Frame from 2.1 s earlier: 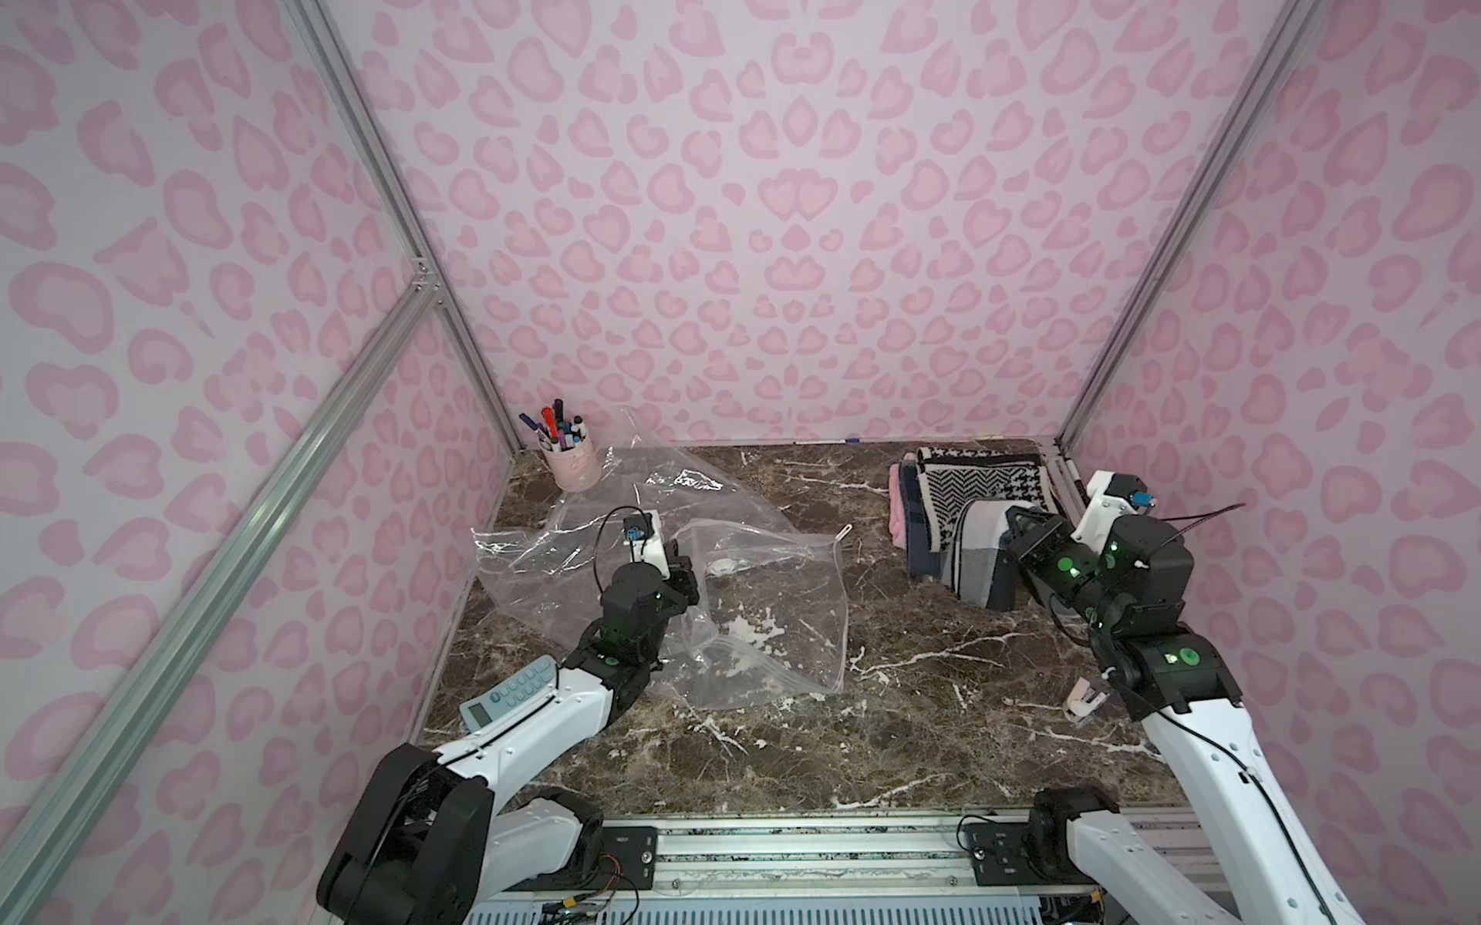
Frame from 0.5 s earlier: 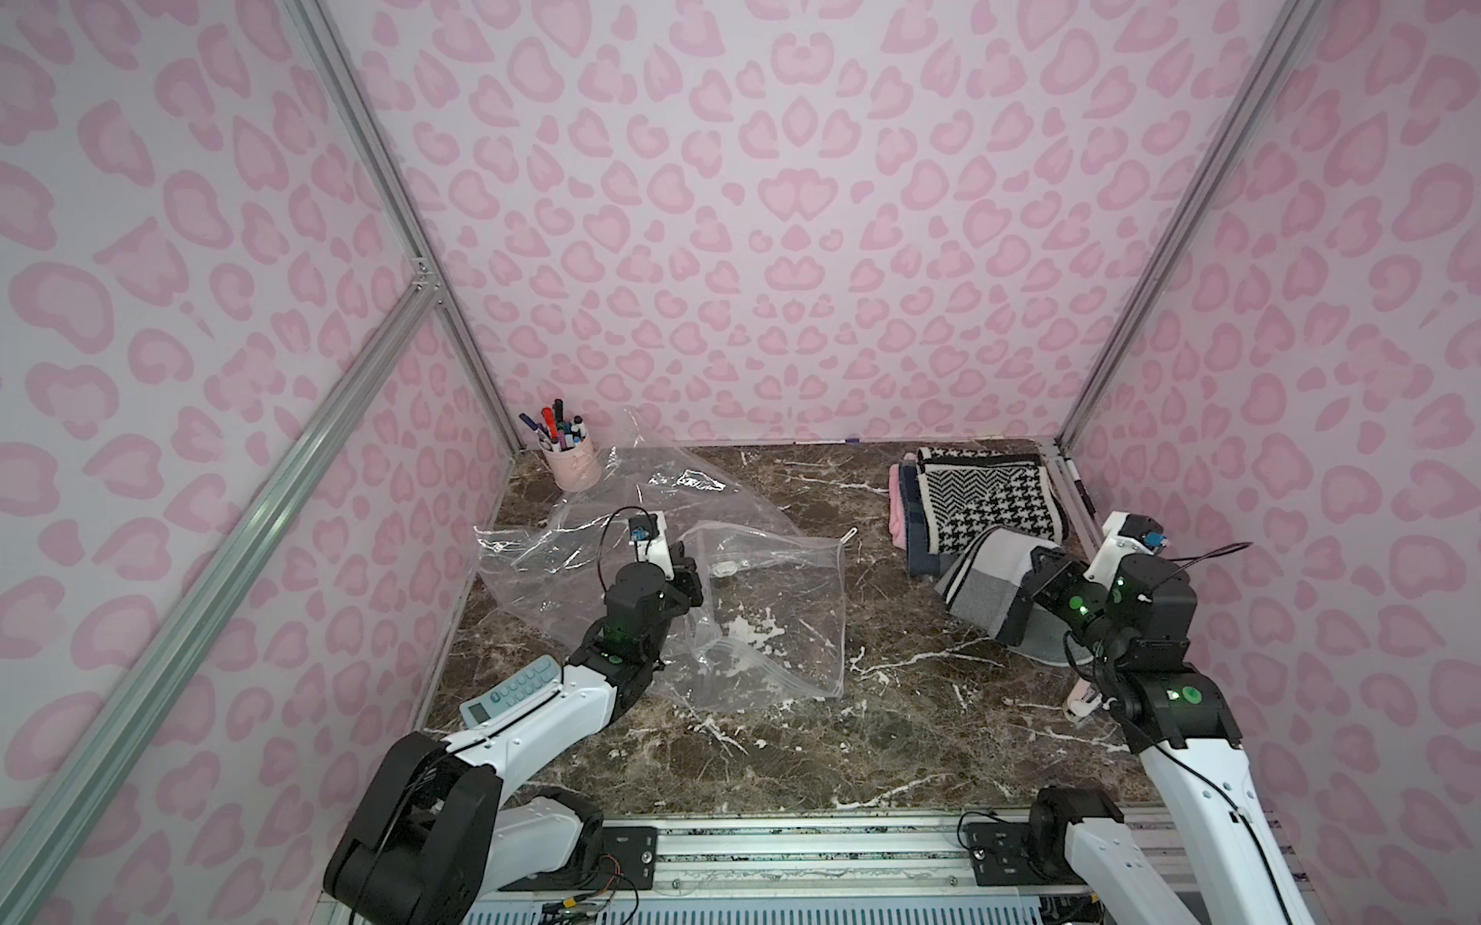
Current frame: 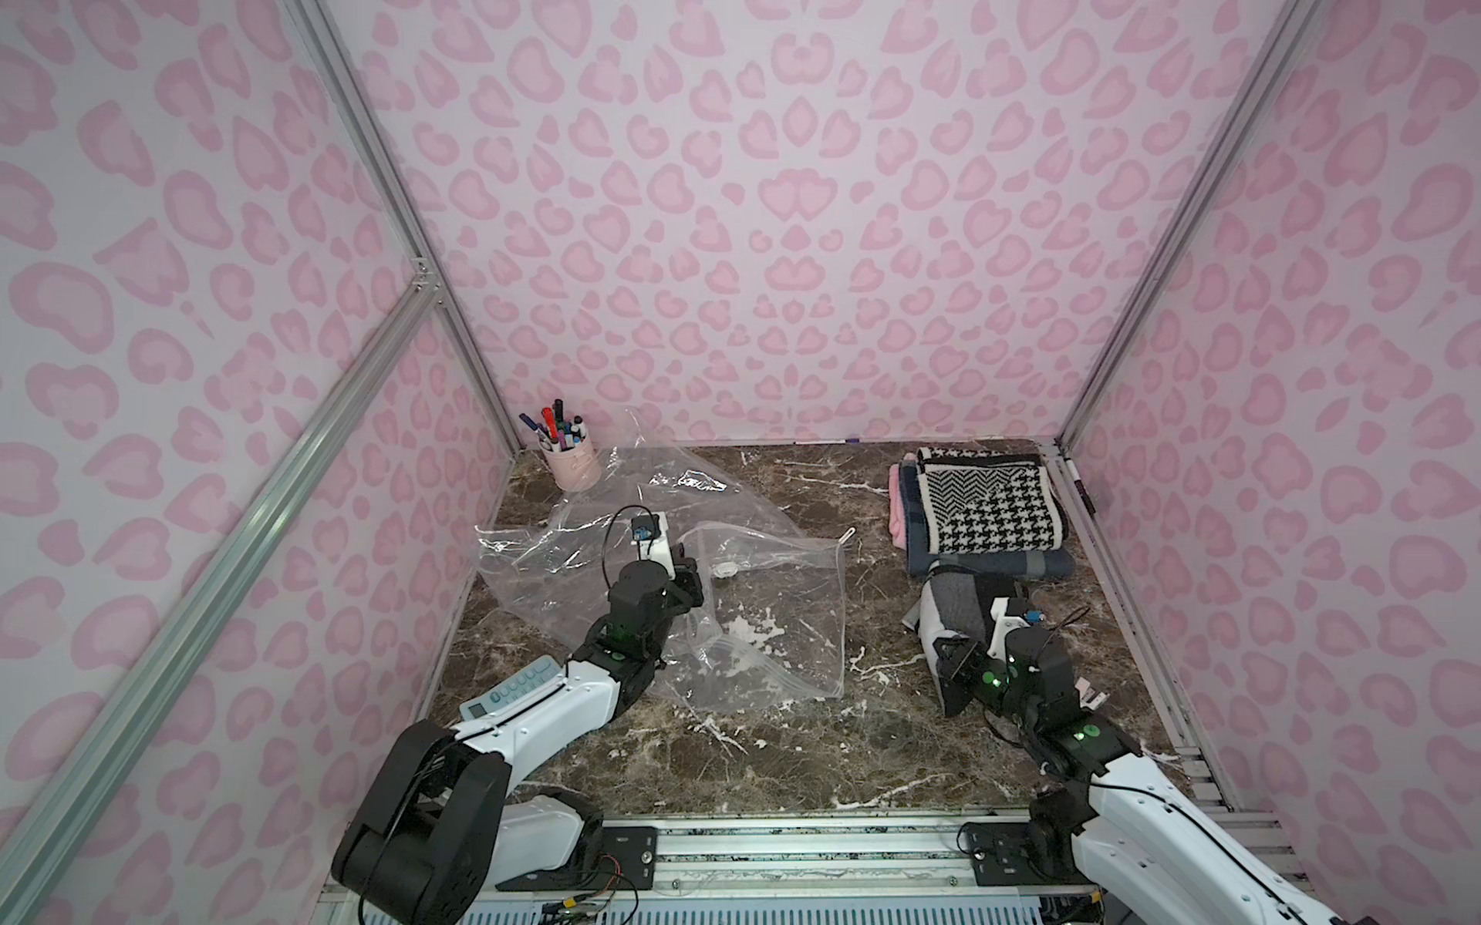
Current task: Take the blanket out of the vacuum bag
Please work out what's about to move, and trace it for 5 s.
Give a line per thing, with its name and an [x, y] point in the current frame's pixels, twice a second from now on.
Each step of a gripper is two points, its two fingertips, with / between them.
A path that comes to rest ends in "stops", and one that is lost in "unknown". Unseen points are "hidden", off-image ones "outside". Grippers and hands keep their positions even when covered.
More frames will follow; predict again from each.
grey, white and black checked blanket: [967, 634] [990, 629] [1004, 650] [1017, 660] [1026, 669] [1029, 672] [1027, 671] [1027, 671] [1027, 671] [1027, 671] [977, 641]
robot's right gripper: [937, 643]/[939, 644] [993, 663]/[995, 665] [1038, 662]/[1039, 666] [1061, 667]/[1063, 671] [1058, 648]/[1090, 686] [975, 601]/[1031, 625] [921, 617]/[978, 610] [911, 666]/[968, 655] [912, 669]/[969, 658] [952, 664]/[958, 663] [889, 615]/[893, 615]

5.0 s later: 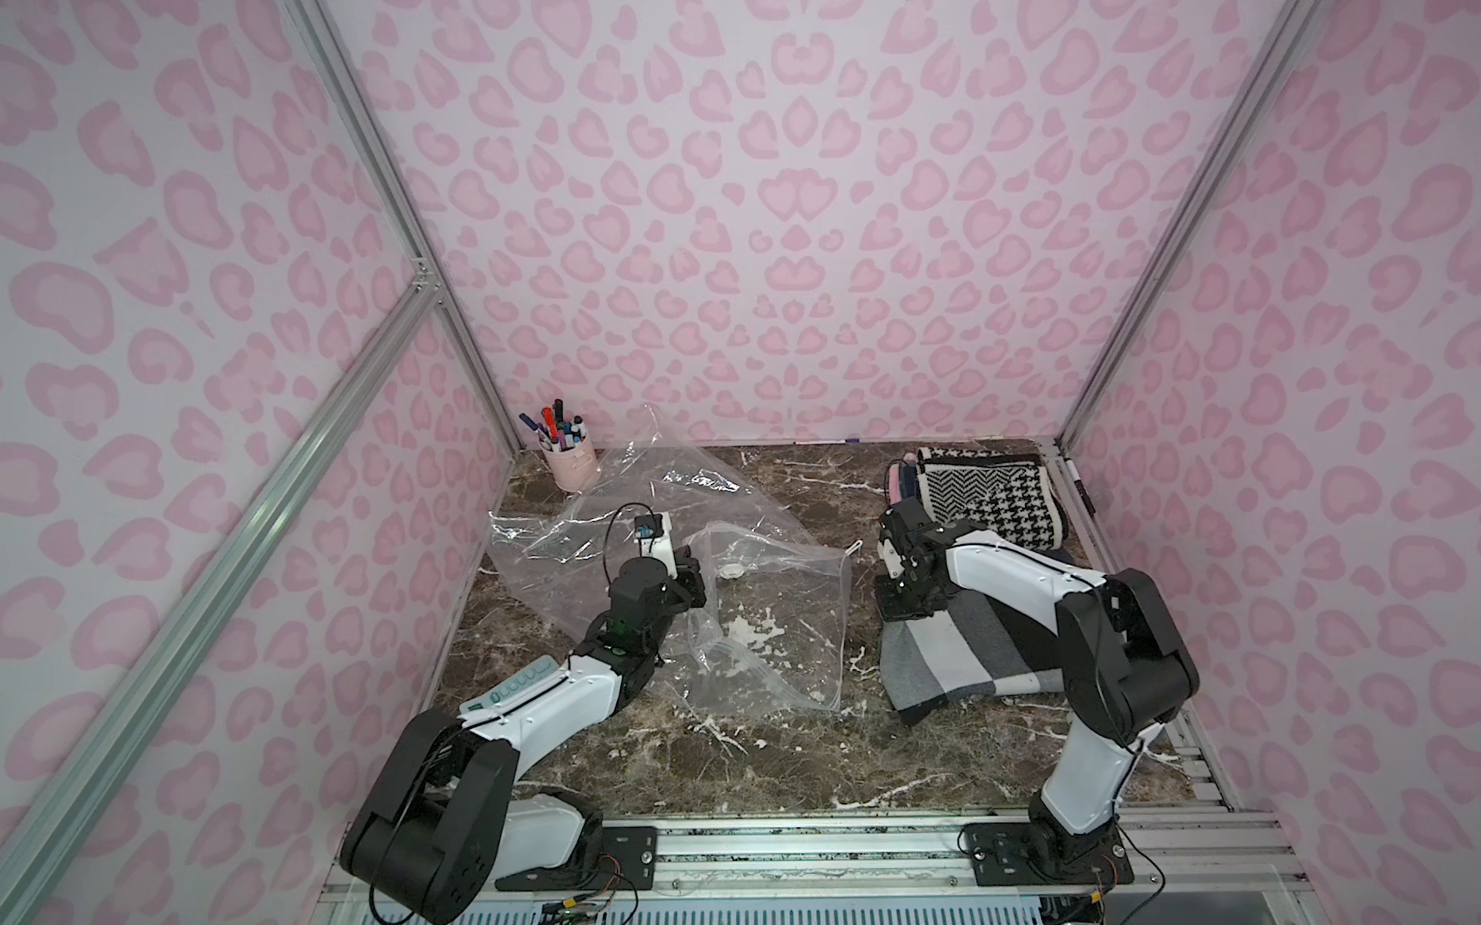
grey, white and black checked blanket: [977, 641] [963, 636] [958, 638] [954, 636] [950, 633] [949, 631] [962, 597] [1018, 546] [1094, 509] [1106, 486] [1098, 460]
robot's right gripper: [889, 615]/[893, 615] [860, 592]/[894, 589] [857, 655]/[899, 644] [866, 657]/[894, 647] [867, 622]/[872, 621] [878, 614]/[881, 615] [940, 563]/[943, 565] [1033, 511]/[1036, 514] [1113, 467]/[1115, 471] [1139, 432]/[1142, 436] [1112, 415]/[1114, 418]

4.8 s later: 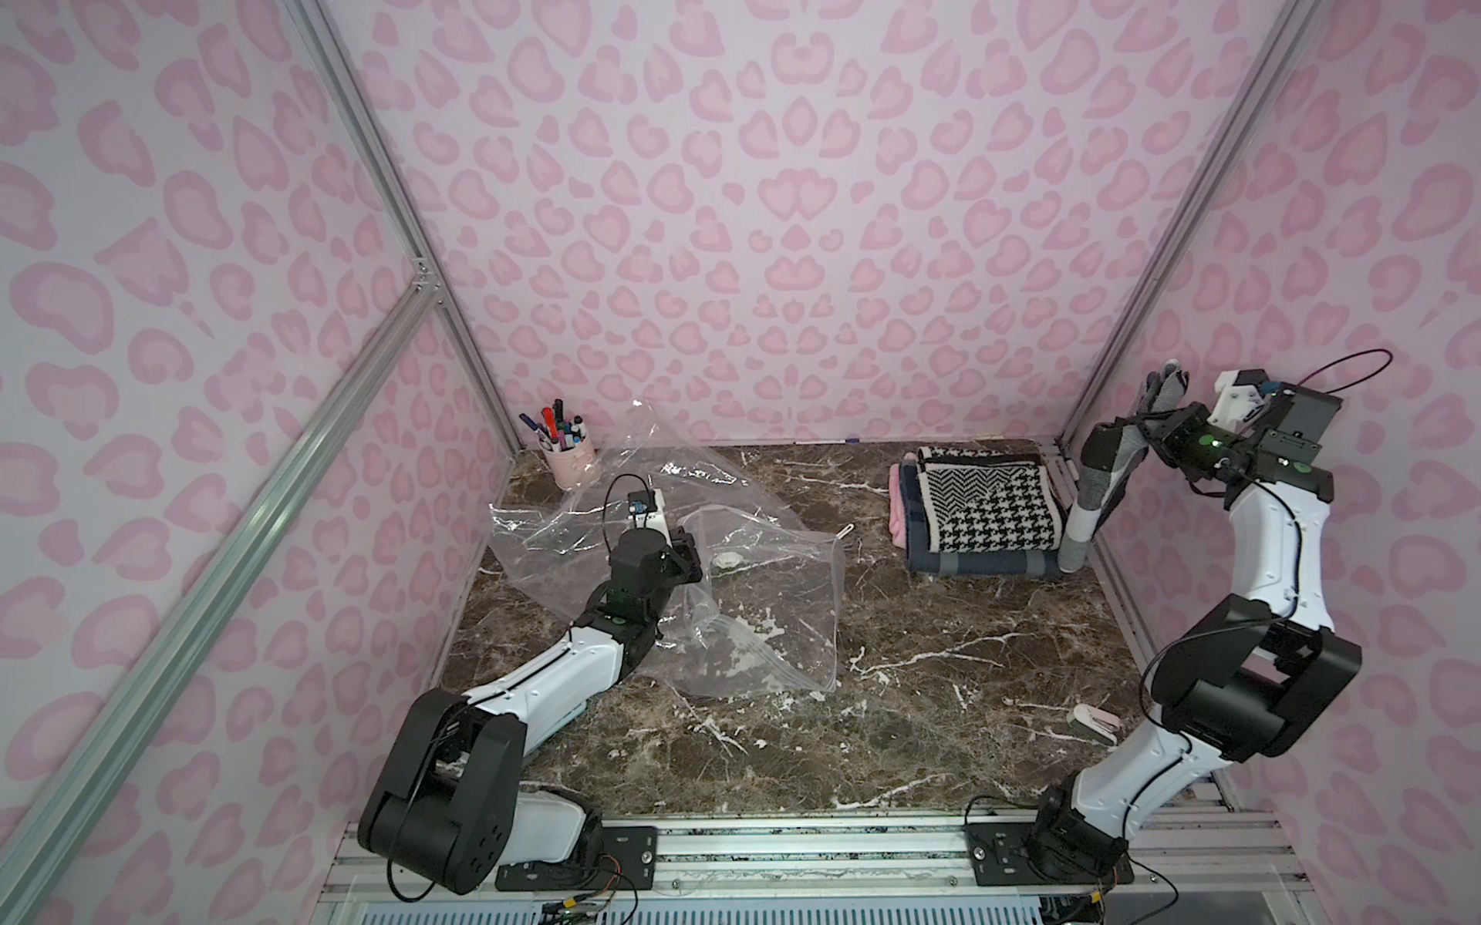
grey, white and black checked blanket: [1115, 460] [1062, 460] [1039, 474] [1016, 487] [993, 499] stops
clear plastic vacuum bag: [680, 567] [680, 567] [679, 567] [679, 568] [678, 569] [680, 569] [685, 560] [706, 553] [716, 552] stops
robot's left gripper: [682, 530]/[682, 530] [681, 532]/[681, 532] [681, 534]/[681, 534] [683, 539]/[683, 539] [685, 540]/[685, 540] [688, 543]/[688, 543] [693, 532]/[693, 532] [742, 505]/[742, 505] [712, 445]/[765, 473] [618, 569]/[674, 572] [593, 571]/[648, 574]
robot's right gripper: [1138, 417]/[1141, 420] [1067, 415]/[1070, 418] [1023, 420]/[1026, 423] [965, 461]/[968, 464] [940, 474]/[944, 475] [917, 466]/[932, 471] [905, 489]/[920, 498] [952, 429]/[973, 432] [1000, 487]/[1033, 494] [1009, 577]/[1067, 593] [1008, 598]/[1068, 614]

